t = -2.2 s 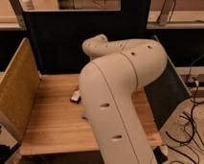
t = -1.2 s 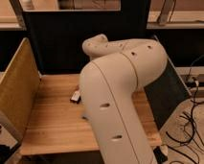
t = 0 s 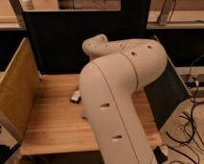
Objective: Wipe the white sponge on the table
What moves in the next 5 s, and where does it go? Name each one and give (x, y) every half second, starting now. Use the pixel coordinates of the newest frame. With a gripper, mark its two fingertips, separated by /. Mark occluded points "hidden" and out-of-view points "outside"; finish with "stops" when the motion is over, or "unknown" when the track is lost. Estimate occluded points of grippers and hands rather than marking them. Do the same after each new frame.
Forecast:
robot's right gripper: (91, 85)/(107, 75) (91, 86)/(108, 76) (94, 98)/(112, 86) (85, 107)/(102, 92) (85, 106)/(102, 92) (74, 112)/(90, 96) (78, 113)/(93, 98) (82, 112)/(97, 100) (82, 112)/(97, 100) (88, 116)/(104, 105) (87, 120)/(104, 110)

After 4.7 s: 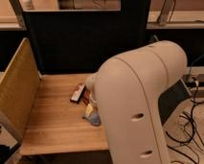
blue-grey sponge: (92, 117) (92, 117) (92, 117) (92, 117) (92, 117) (91, 118) (90, 118) (88, 119) (92, 119) hidden hidden
robot's right gripper: (89, 117)/(106, 107) (84, 120)/(101, 111) (90, 118)/(107, 109) (92, 117)/(106, 111) (93, 116)/(98, 114) (91, 119)/(94, 117) (89, 117)/(93, 115) (88, 120)/(91, 118) (91, 121)/(94, 119) (100, 119)/(103, 117) (97, 115)/(100, 113)

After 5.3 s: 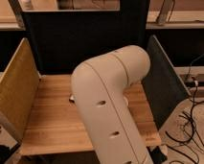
robot's right gripper: (92, 116)/(95, 114) (86, 124)/(89, 122) (97, 124)/(100, 121) (99, 117)/(102, 115) (89, 115)/(92, 113) (85, 124)/(88, 121) (92, 116)/(95, 113) (91, 113)/(94, 110) (88, 114)/(91, 112) (87, 117)/(90, 114) (85, 125)/(88, 122)

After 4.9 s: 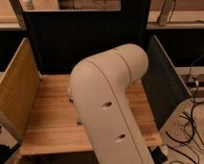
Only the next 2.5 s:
robot's right gripper: (85, 124)/(88, 121) (93, 126)/(96, 123) (98, 120)/(100, 118) (93, 115)/(96, 113) (83, 119)/(86, 116) (86, 120)/(89, 117)

